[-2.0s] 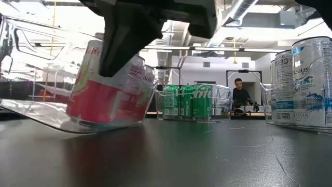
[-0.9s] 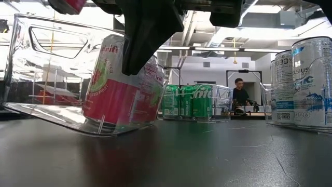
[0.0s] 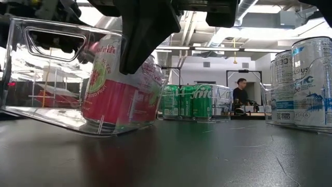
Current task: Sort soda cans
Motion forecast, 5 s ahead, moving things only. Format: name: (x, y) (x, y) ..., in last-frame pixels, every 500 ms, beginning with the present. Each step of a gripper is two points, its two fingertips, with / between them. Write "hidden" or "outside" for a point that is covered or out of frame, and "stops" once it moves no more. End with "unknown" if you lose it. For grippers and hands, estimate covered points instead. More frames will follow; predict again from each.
clear plastic bin: (85, 79) (81, 82) (76, 86) (75, 86) stops
pink and white Spindrift can: (112, 83) (108, 84) (104, 85) (98, 85) stops
pink and white Spindrift can: (135, 89) (131, 89) (126, 89) stops
pink and white Spindrift can: (147, 92) (143, 93) (140, 94) stops
pink and white Spindrift can: (105, 38) (109, 53) (112, 56) (113, 56) (113, 56) (114, 56) (114, 55) (112, 52) (110, 57) (109, 60) hidden
left gripper: (99, 52)/(108, 39) (96, 70)/(108, 57) (99, 71)/(111, 59) (100, 72)/(112, 60) (100, 72)/(112, 60) (100, 71)/(112, 60) (99, 70)/(111, 58) (97, 68)/(110, 57) (95, 73)/(108, 62) (93, 76)/(107, 65) (94, 75)/(108, 65)
right gripper: (130, 74)/(122, 72) (126, 74)/(118, 72) (120, 76)/(111, 74) (134, 85)/(114, 79) (151, 79)/(125, 70) (160, 52)/(136, 45) outside (126, 21)/(128, 16) (122, 33)/(120, 29) (119, 39)/(116, 36) (115, 54)/(111, 51)

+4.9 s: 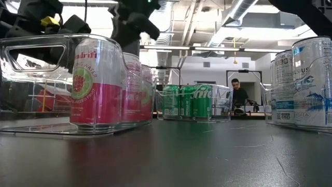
clear plastic bin: (73, 86) (73, 86) (73, 86) (73, 86) (73, 86) (73, 86) (73, 86) (77, 87) (83, 89) (87, 90) (87, 90)
pink and white Spindrift can: (96, 85) (96, 85) (96, 85) (96, 85) (96, 85) (96, 85) (96, 85) (97, 85) (101, 88) (104, 89) (104, 89)
left gripper: (94, 76)/(108, 65) (93, 73)/(108, 63) (106, 42)/(113, 30) (74, 25)/(76, 17) outside outside outside outside outside (5, 38)/(44, 39) (15, 58)/(52, 61)
right gripper: (115, 54)/(111, 51) (116, 56)/(112, 53) (119, 8)/(116, 6) outside outside outside outside (98, 87)/(92, 84) (111, 90)/(106, 86) (115, 79)/(111, 76) (102, 52)/(96, 49)

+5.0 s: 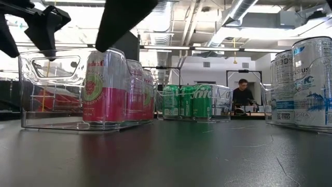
left gripper: (15, 58)/(52, 61) (29, 59)/(39, 59) (32, 59)/(37, 58) (37, 54)/(41, 54) (29, 18)/(42, 15) outside outside outside outside outside outside
right gripper: (102, 52)/(96, 49) (106, 60)/(100, 56) (109, 63)/(104, 59) (116, 65)/(110, 61) (124, 65)/(118, 61) (114, 58)/(107, 53) (109, 58)/(102, 53) (107, 61)/(99, 56) (113, 66)/(105, 60) (129, 79)/(121, 73) (135, 82)/(127, 77)

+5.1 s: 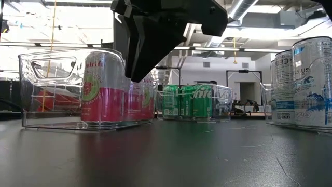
green Sprite can: hidden hidden hidden hidden hidden hidden hidden (148, 20) (158, 41) (169, 62) (174, 72)
left gripper: outside outside outside outside outside outside outside (135, 24)/(155, 16) (147, 45)/(165, 39) (160, 65)/(176, 62) (165, 76)/(182, 73)
right gripper: (136, 82)/(127, 77) (136, 82)/(127, 77) (136, 82)/(127, 77) (140, 69)/(132, 65) (150, 35)/(143, 33) (158, 9)/(151, 7) outside outside outside outside outside

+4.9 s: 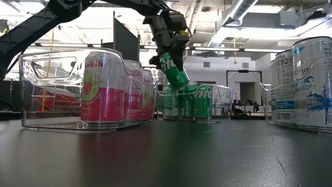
green Sprite can: (173, 70) (176, 80) (177, 84) (181, 82) (182, 82) (185, 98) (186, 100) stops
left gripper: (164, 74)/(182, 71) (167, 84)/(185, 80) (169, 89)/(187, 84) (174, 89)/(192, 82) (176, 92)/(193, 82) (175, 103)/(195, 97) (175, 102)/(197, 99) (175, 100)/(198, 96) (177, 84)/(196, 78) outside outside

